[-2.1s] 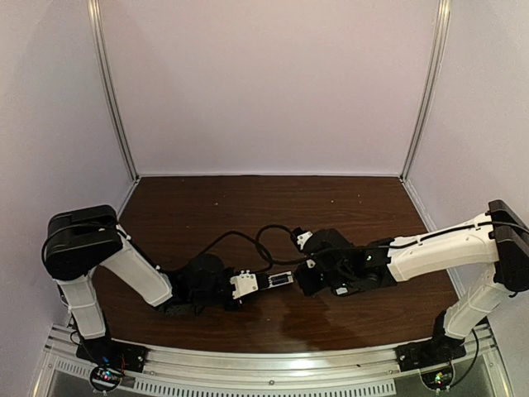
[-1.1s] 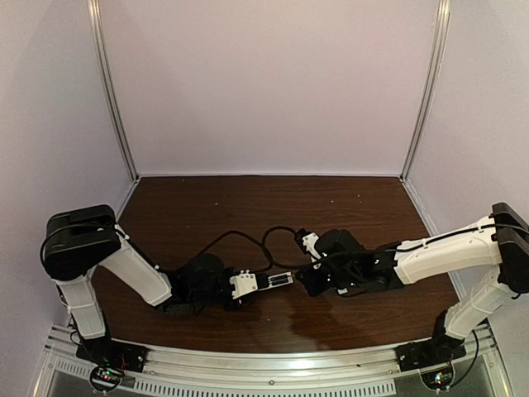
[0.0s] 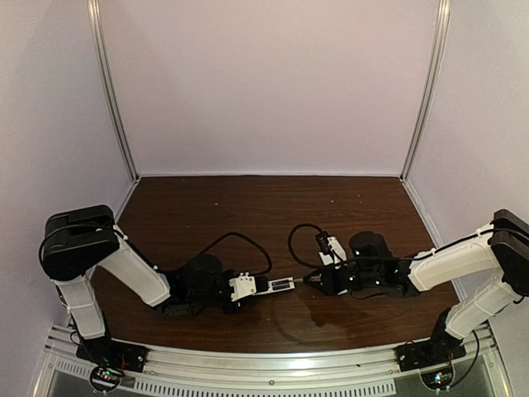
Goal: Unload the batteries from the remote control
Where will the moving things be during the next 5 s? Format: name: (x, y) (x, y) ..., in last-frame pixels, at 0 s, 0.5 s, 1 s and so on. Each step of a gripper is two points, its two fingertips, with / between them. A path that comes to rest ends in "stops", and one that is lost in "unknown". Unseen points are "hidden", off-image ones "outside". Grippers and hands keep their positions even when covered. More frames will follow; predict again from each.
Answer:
clear-handled screwdriver: (309, 280) (310, 280) (310, 281) (304, 284) (303, 283) (305, 284) (305, 276) (305, 264) (303, 281) (299, 287) (297, 288)
purple battery: (281, 287) (281, 288) (282, 289) (285, 298) (281, 328) (277, 338) stops
purple battery: (280, 283) (280, 284) (281, 285) (285, 289) (286, 293) (286, 294) (284, 293) stops
robot's right gripper: (303, 280)/(305, 280) (304, 281)/(305, 280) (305, 281)/(306, 280) (298, 284)/(300, 283) (297, 283)/(299, 283) (299, 286)/(300, 285) (299, 274)/(301, 273) (300, 263)/(302, 261) (298, 282)/(299, 279) (297, 290)/(297, 286) (295, 288)/(296, 285)

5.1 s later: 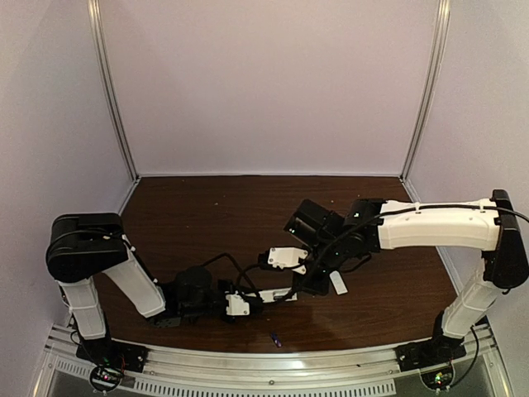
clear-handled screwdriver: (297, 288) (296, 288) (295, 289) (293, 289) (294, 285) (295, 281) (296, 281) (296, 279) (295, 275) (295, 273) (305, 264)
purple battery: (283, 297) (283, 299) (282, 301) (280, 300) (279, 298) (279, 297) (275, 304) (269, 320) (268, 331) stops
robot's right gripper: (295, 288)/(295, 284) (295, 288)/(296, 285) (295, 290)/(295, 287) (295, 290)/(295, 287) (294, 287)/(295, 284) (294, 283)/(295, 281) (294, 282)/(295, 281) (294, 281)/(295, 280) (293, 276)/(295, 275) (293, 274)/(295, 274) (300, 267)/(302, 266)

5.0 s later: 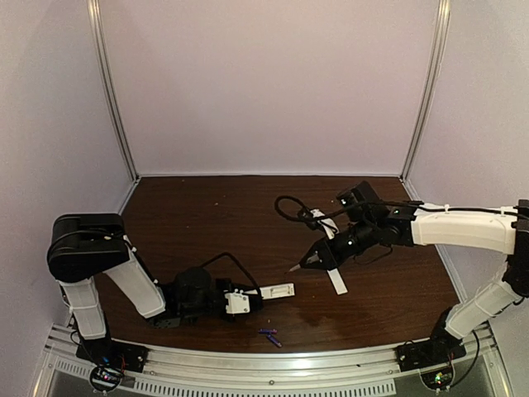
white remote control: (266, 293) (268, 283) (272, 266) (257, 259) (218, 269) (195, 277) stops
clear-handled screwdriver: (306, 263) (328, 247) (353, 236) (365, 233) (365, 236) (366, 235) (367, 236) (367, 238) (365, 237) (354, 244) (340, 257)
robot's left gripper: (258, 289)/(259, 299) (258, 281)/(260, 292) (263, 261)/(268, 271) (250, 255)/(257, 263) (210, 270)/(218, 275) (189, 278)/(198, 280) (186, 280)/(197, 281) (171, 281)/(199, 287) (175, 259)/(203, 270) (218, 237)/(243, 261) (284, 251)/(294, 286)
robot's right gripper: (301, 264)/(303, 263) (322, 250)/(324, 249) (349, 234)/(351, 234) (362, 232)/(364, 232) (360, 234)/(362, 235) (362, 234)/(364, 234) (363, 235)/(365, 235) (363, 236)/(365, 236) (362, 235)/(364, 235) (348, 243)/(350, 243) (330, 258)/(331, 257)

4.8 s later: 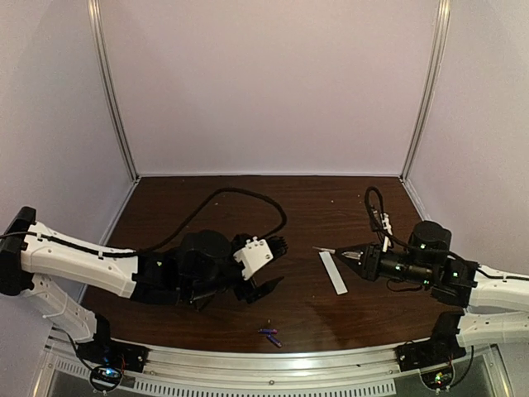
clear-handled screwdriver: (342, 253) (336, 265) (330, 271) (329, 272) (328, 272) (315, 272) (270, 266) (240, 268) (229, 276) (226, 280) (226, 280)
robot's left gripper: (265, 245)/(281, 277) (303, 251)/(308, 282) (314, 261)/(315, 280) (315, 268)/(316, 277) (313, 272)/(314, 274) (300, 273)/(301, 275) (260, 270)/(262, 272) (230, 278)/(232, 279) (224, 283)/(227, 285) (217, 279)/(229, 286) (185, 232)/(210, 241)
robot's right gripper: (336, 253)/(337, 252) (323, 266)/(323, 265) (317, 273)/(318, 272) (316, 274)/(316, 273) (314, 276)/(317, 272) (323, 264)/(335, 254) (334, 252)/(348, 245) stops

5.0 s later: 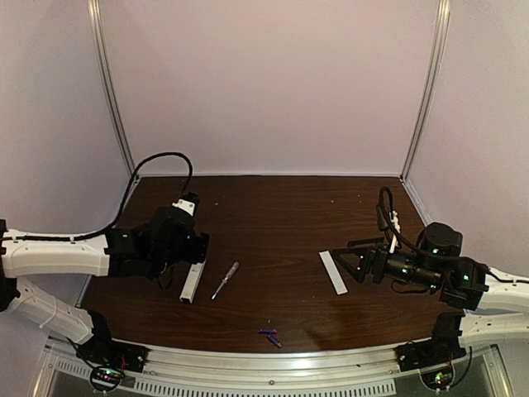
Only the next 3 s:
robot's left gripper: (181, 229)/(206, 237) (134, 204)/(166, 206) (103, 209)/(133, 206) (113, 213)/(141, 214) (119, 208)/(146, 211) (120, 214)/(147, 218) (119, 213)/(147, 217)

